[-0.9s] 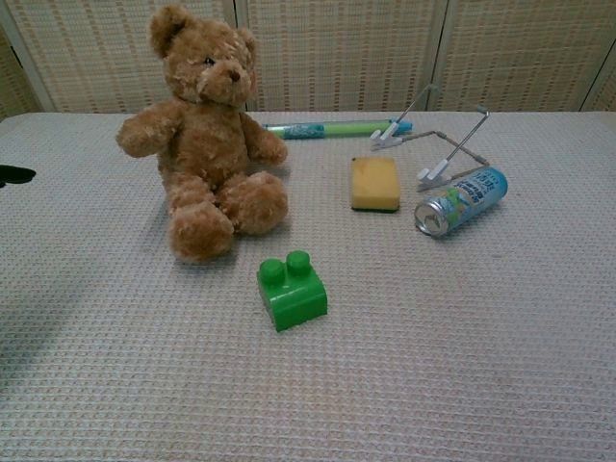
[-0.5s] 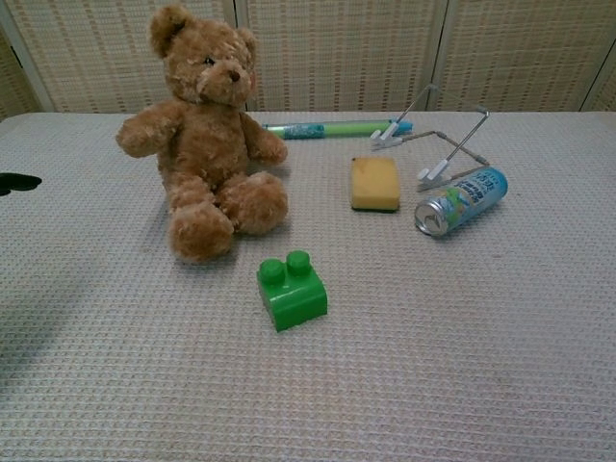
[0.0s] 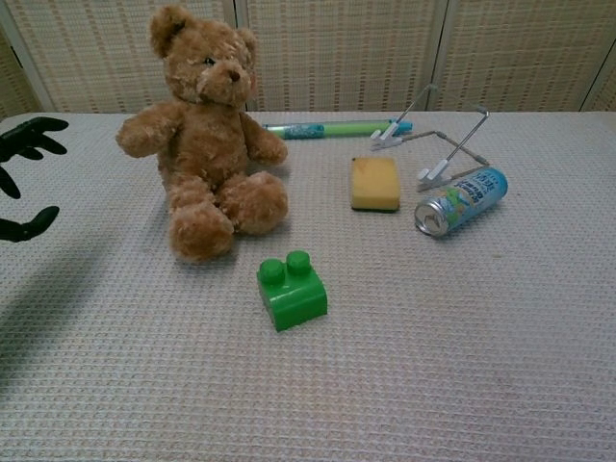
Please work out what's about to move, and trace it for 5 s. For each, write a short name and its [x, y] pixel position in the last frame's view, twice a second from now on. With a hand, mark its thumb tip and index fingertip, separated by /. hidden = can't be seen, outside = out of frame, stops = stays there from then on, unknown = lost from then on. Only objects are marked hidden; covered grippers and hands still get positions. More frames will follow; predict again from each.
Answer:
brown teddy bear: [206, 141] [206, 141] [208, 141] [211, 140] [208, 142] [209, 144] [217, 144] [215, 146] [218, 145] [221, 142] [226, 137]
left robot hand: [57, 209]/[67, 124] [127, 177]/[119, 114] [158, 168]/[142, 112] [173, 157]/[155, 109] [160, 148]/[149, 118] [158, 151]/[154, 125] [166, 152]/[163, 125] [163, 158]/[160, 130] [164, 153]/[162, 124] [168, 149]/[167, 115] [103, 182]/[115, 112]

